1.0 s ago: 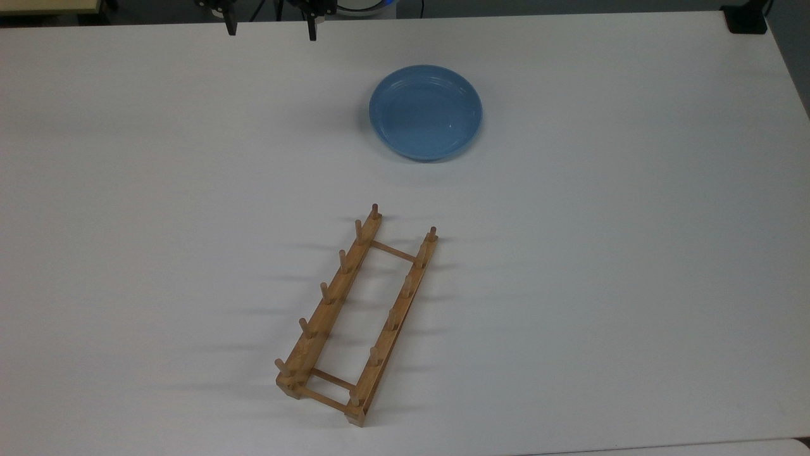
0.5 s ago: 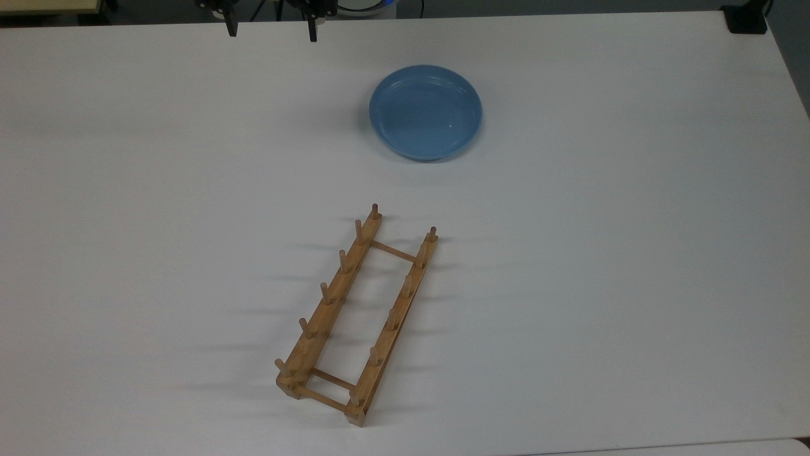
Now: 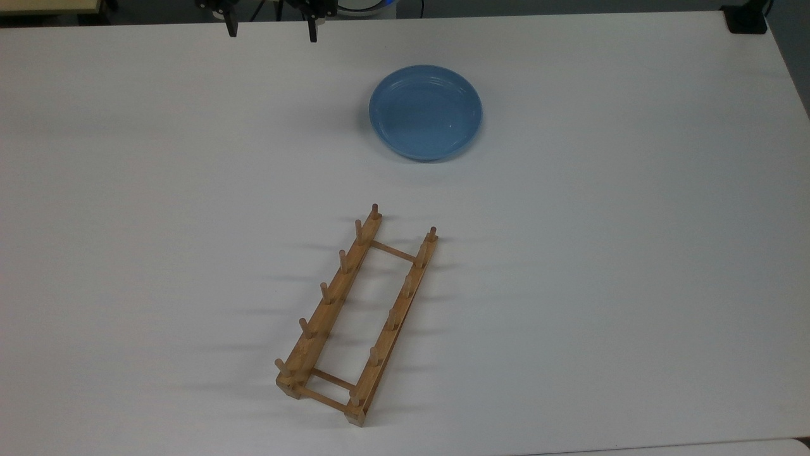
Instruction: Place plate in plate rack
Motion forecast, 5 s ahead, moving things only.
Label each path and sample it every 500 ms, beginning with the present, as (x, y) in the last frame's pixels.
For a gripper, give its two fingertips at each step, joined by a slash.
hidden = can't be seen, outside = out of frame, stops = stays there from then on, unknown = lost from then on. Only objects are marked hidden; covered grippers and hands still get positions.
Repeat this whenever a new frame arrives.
blue plate: (425, 113) (425, 113) (425, 113) (425, 113) (425, 113) (429, 122) (429, 129) (427, 131) (388, 202) (373, 247) (364, 274)
gripper: (238, 33)/(311, 38) (248, 47)/(319, 50) (325, 112)/(386, 103) (354, 138)/(389, 122) (374, 148)/(389, 140) (384, 145)/(387, 142) (385, 148)/(388, 146) (365, 139)/(368, 138) (307, 181)/(311, 181) (282, 218)/(287, 218) (280, 244)/(285, 245)

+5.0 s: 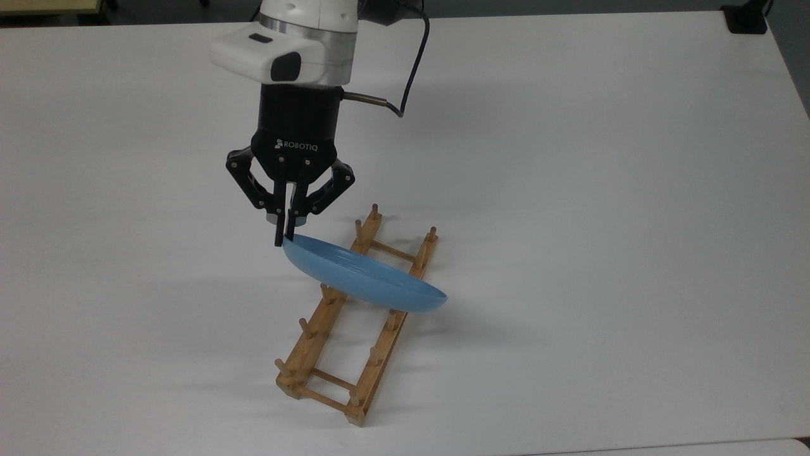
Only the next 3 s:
blue plate: (364, 274) (360, 282) (357, 287) (343, 280) (351, 281) stops
gripper: (280, 243)/(284, 244) (279, 252)/(283, 253) (280, 264)/(286, 265) (254, 256)/(312, 263) (258, 227)/(334, 240) (286, 202)/(360, 218) (306, 89)/(377, 100)

